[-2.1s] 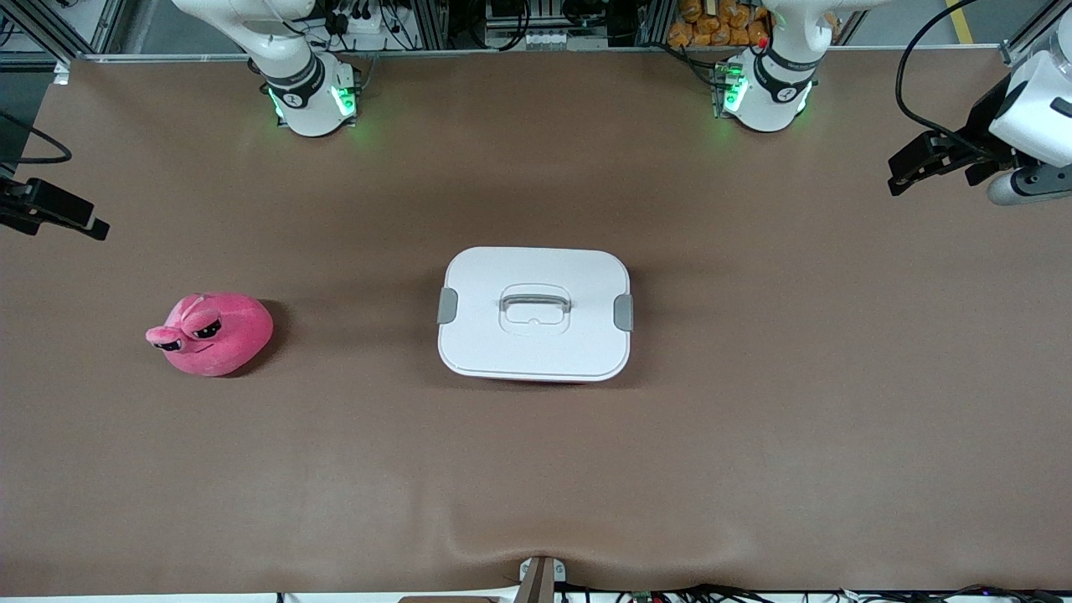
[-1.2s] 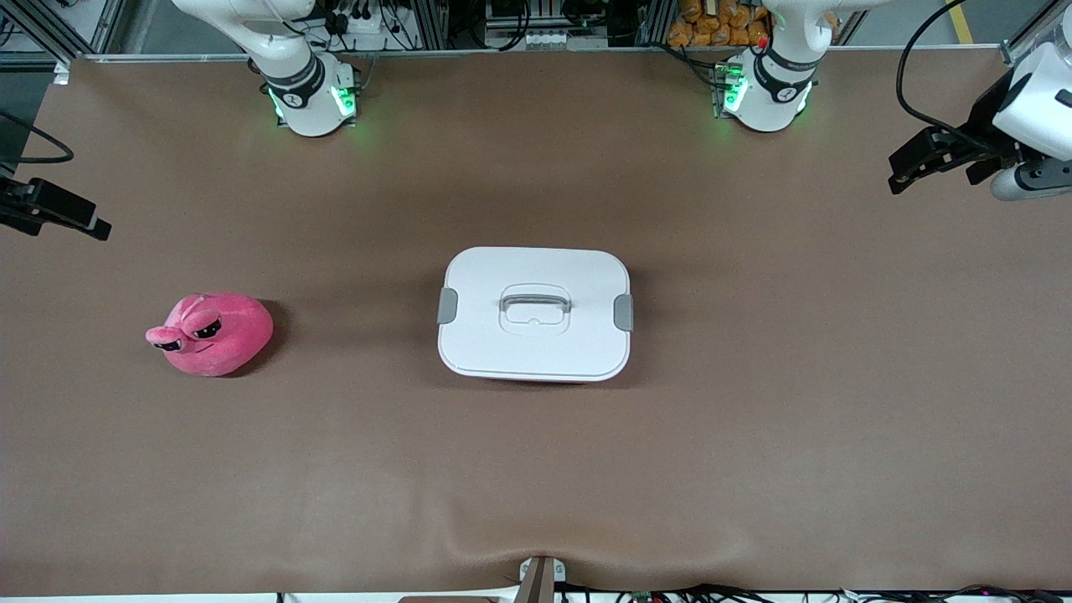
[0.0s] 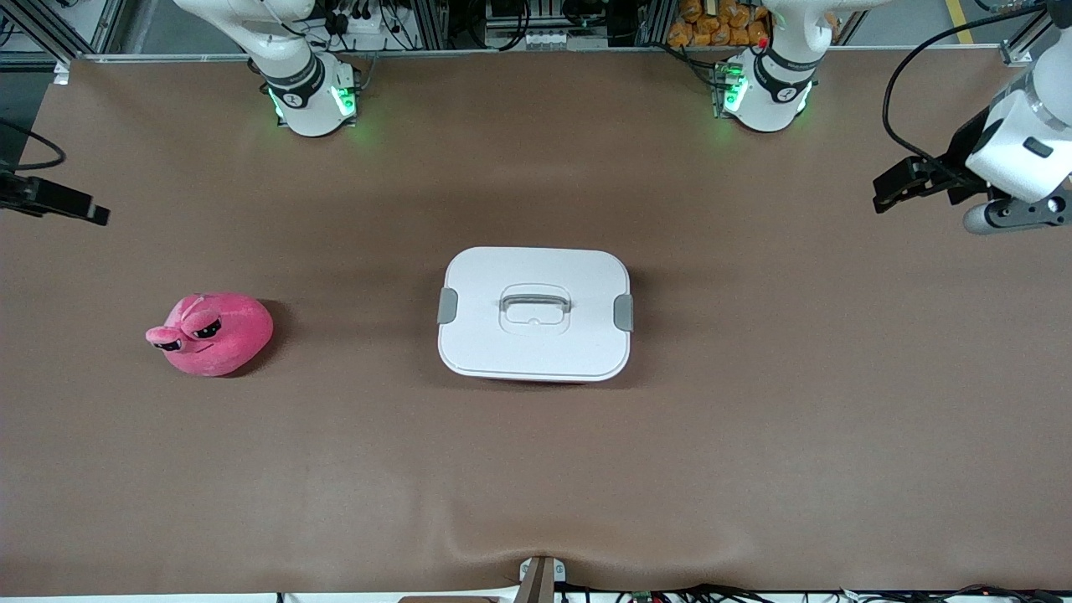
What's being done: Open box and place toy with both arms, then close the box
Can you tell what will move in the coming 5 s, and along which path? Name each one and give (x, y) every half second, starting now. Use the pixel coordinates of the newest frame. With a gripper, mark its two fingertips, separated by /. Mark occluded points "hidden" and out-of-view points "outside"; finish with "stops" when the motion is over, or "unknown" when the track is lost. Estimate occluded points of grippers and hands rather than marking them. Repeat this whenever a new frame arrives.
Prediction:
robot's left gripper: (880, 206)/(948, 198) (817, 237)/(881, 225) (736, 255)/(793, 234) (666, 269)/(713, 239) (611, 280)/(646, 240) (579, 291)/(605, 249) (556, 302)/(575, 259) (545, 313)/(559, 271) (536, 317)/(544, 279) (534, 321)/(538, 288) (530, 316)/(533, 285)
robot's right gripper: (43, 209)/(103, 217) (97, 227)/(157, 230) (185, 248)/(243, 243) (176, 266)/(233, 255) (144, 292)/(194, 267) (150, 312)/(189, 273) (159, 334)/(181, 285) (186, 337)/(192, 288) (206, 343)/(206, 295) (214, 334)/(214, 312) (207, 331)/(207, 325)

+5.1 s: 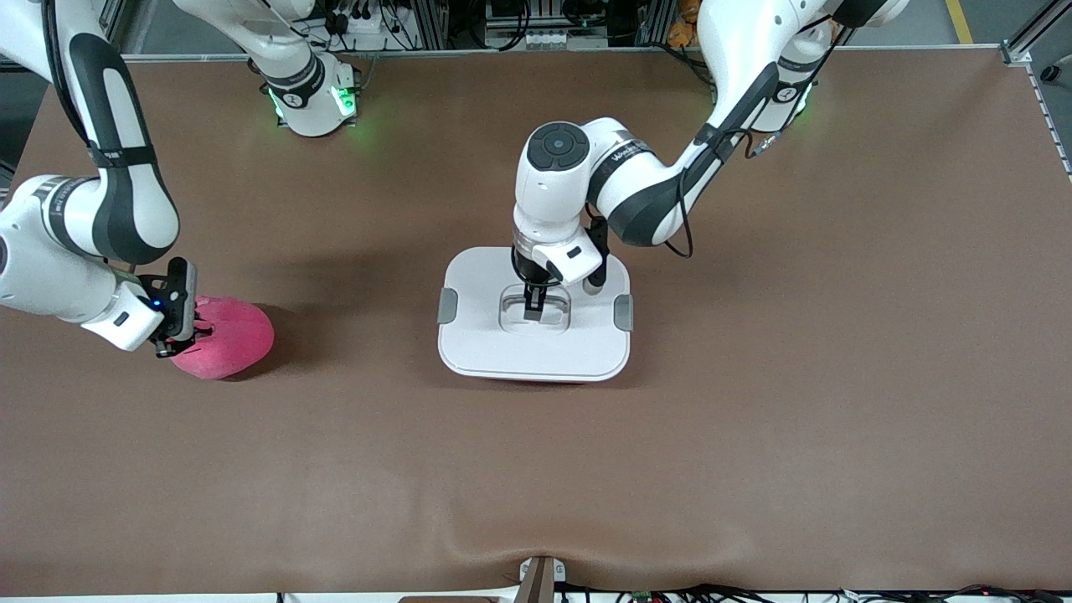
pink plush toy: (218, 337) (220, 325) (223, 313) (226, 302) (253, 293) (272, 288) (285, 283) (298, 281) (311, 278) (378, 277) (437, 285)
white box lid with grey handle: (534, 313) (534, 313) (534, 313) (534, 313) (534, 315) (534, 315) (534, 317) (555, 318) (576, 320) (645, 322) (724, 320)
robot's left gripper: (530, 316)/(533, 287) (532, 316)/(534, 291) (534, 315)/(535, 296) (534, 309)/(534, 302) (534, 307)/(534, 304) (534, 307)/(534, 304) (534, 308)/(534, 305) (537, 304)/(537, 301) (568, 305)/(568, 302) (643, 315)/(643, 311) (733, 314)/(735, 310)
robot's right gripper: (204, 333)/(204, 327) (175, 330)/(178, 323) (171, 316)/(176, 311) (194, 306)/(200, 301) (221, 297)/(227, 294) (241, 291)/(247, 288) (254, 287)/(260, 284) (254, 285)/(261, 282) (274, 282)/(280, 280) (354, 270)/(361, 269) (409, 289)/(416, 289)

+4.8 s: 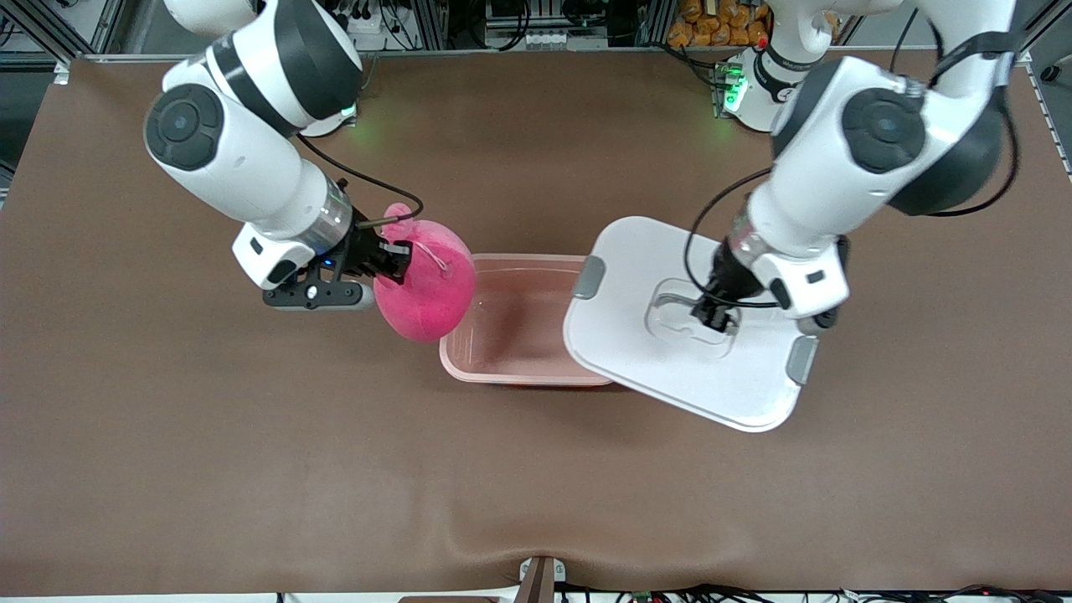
pink plush toy: (424, 276) (457, 298) (496, 303) (496, 305) (501, 308) (498, 313) (506, 320) (523, 326) (533, 327) (541, 327) (543, 327)
white box lid with grey handle: (692, 323) (772, 315) (807, 303) (806, 303) (806, 303) (802, 302) (802, 301) (805, 303) (809, 301) (812, 299) (819, 298)
robot's left gripper: (697, 315)/(698, 311) (779, 310)/(781, 306) (818, 300)/(820, 297) (816, 299)/(818, 296) (815, 299)/(818, 296) (813, 298)/(815, 295) (814, 299)/(816, 295) (815, 299)/(818, 295) (820, 298)/(822, 294) (826, 297)/(828, 293) (831, 296)/(833, 292)
robot's right gripper: (393, 278)/(401, 278) (430, 298)/(437, 299) (469, 303)/(476, 303) (476, 305)/(483, 305) (481, 306)/(487, 307) (479, 314)/(485, 315) (489, 321)/(495, 322) (516, 323)/(522, 324) (557, 332)/(563, 333) (568, 328)/(581, 329) (552, 327)/(596, 329)

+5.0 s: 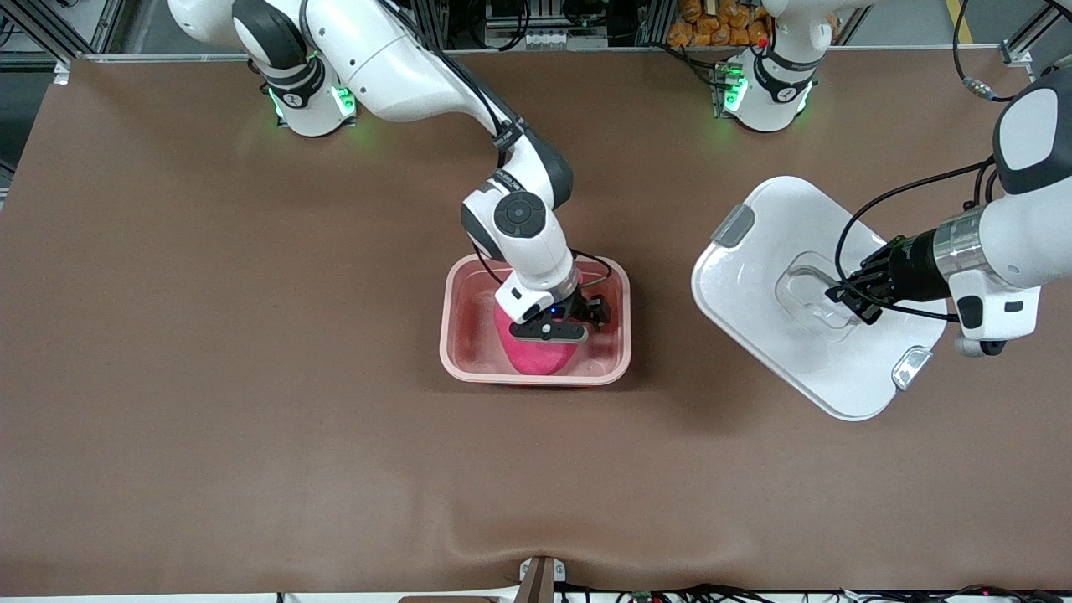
white box lid with grey handle: (819, 298) (819, 298) (819, 298) (819, 298) (819, 298) (815, 298) (786, 297) (757, 295) (694, 304) (629, 314) (581, 317)
robot's left gripper: (831, 296)/(833, 292) (832, 296)/(834, 292) (832, 295)/(834, 292) (832, 295)/(834, 292) (832, 295)/(834, 292) (832, 295)/(834, 292) (825, 294)/(827, 290) (777, 290)/(779, 286) (704, 302)/(705, 298) (635, 310)/(636, 306) (584, 311)/(584, 307)
robot's right gripper: (552, 327)/(596, 329) (550, 332)/(595, 333) (553, 338)/(599, 339) (563, 334)/(607, 339) (585, 334)/(626, 344) (597, 336)/(637, 346) (501, 350)/(541, 368) (326, 321)/(362, 337) (154, 273)/(195, 278) (71, 223)/(130, 223) (43, 209)/(106, 210)

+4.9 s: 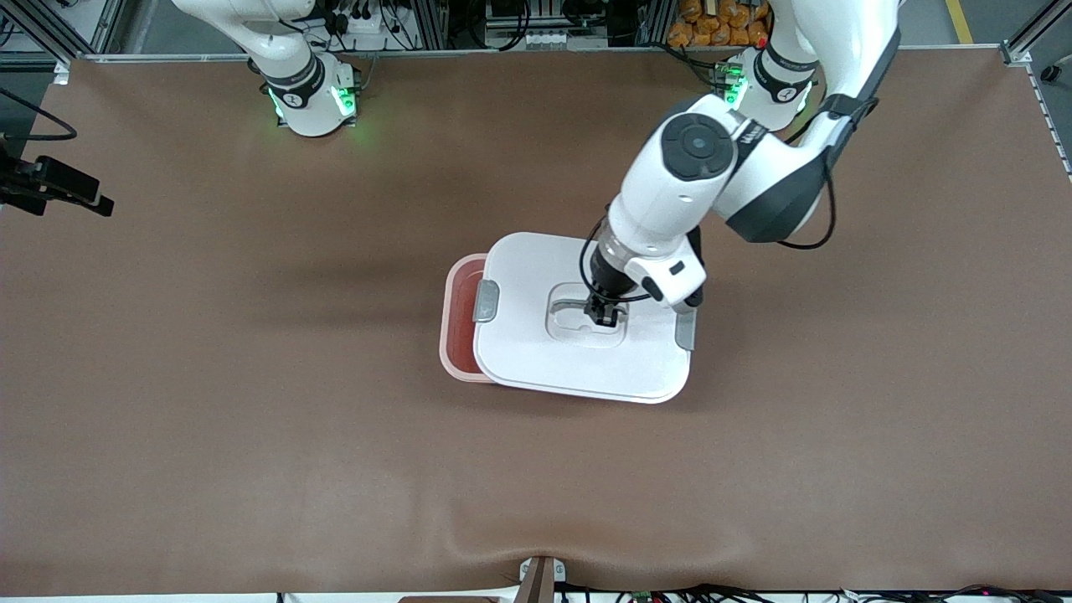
white box lid with grey handle: (585, 317) (558, 320) (542, 323) stops
robot's left gripper: (588, 311)/(589, 308) (553, 312)/(553, 308) (539, 312)/(539, 309) (539, 315)/(539, 312) (537, 313)/(537, 310) (534, 311)/(535, 308) (534, 310)/(534, 307) (535, 309)/(535, 306) (538, 320)/(539, 296) (557, 327)/(563, 282) (640, 343)/(657, 294)

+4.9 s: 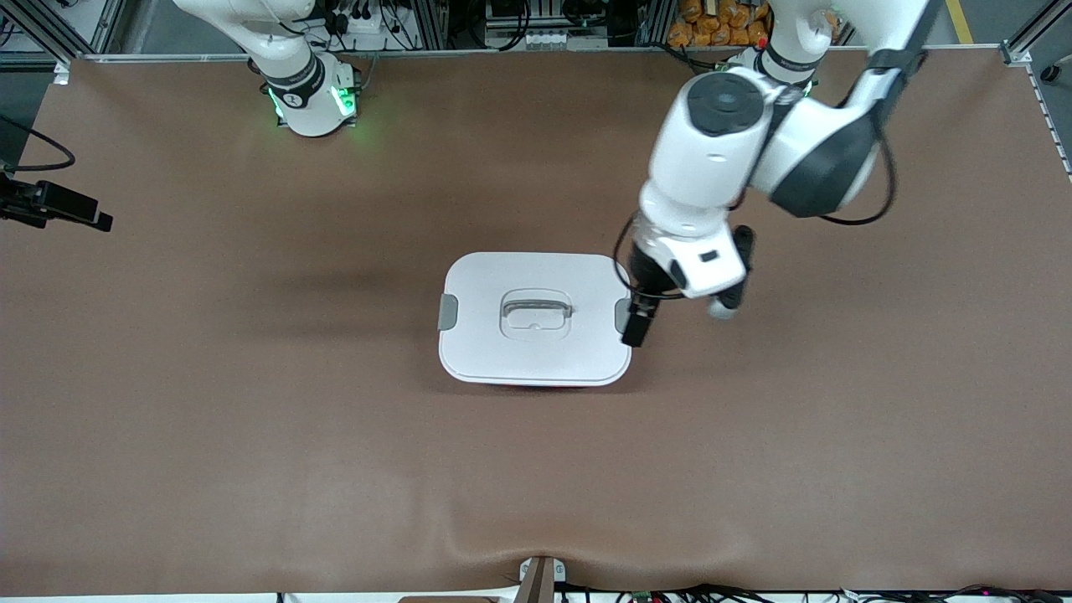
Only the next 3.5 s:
robot's left gripper: (627, 342)/(643, 293) (709, 337)/(740, 292) (802, 318)/(851, 285) (861, 281)/(926, 263) (908, 236)/(981, 227) (893, 182)/(965, 173) (889, 188)/(959, 180) (893, 211)/(963, 202)
robot's right gripper: (47, 221)/(108, 224) (53, 227)/(113, 230) (41, 228)/(104, 231) (39, 223)/(102, 227) (35, 206)/(98, 209) (30, 187)/(94, 190) (27, 189)/(92, 193) (22, 198)/(87, 201)

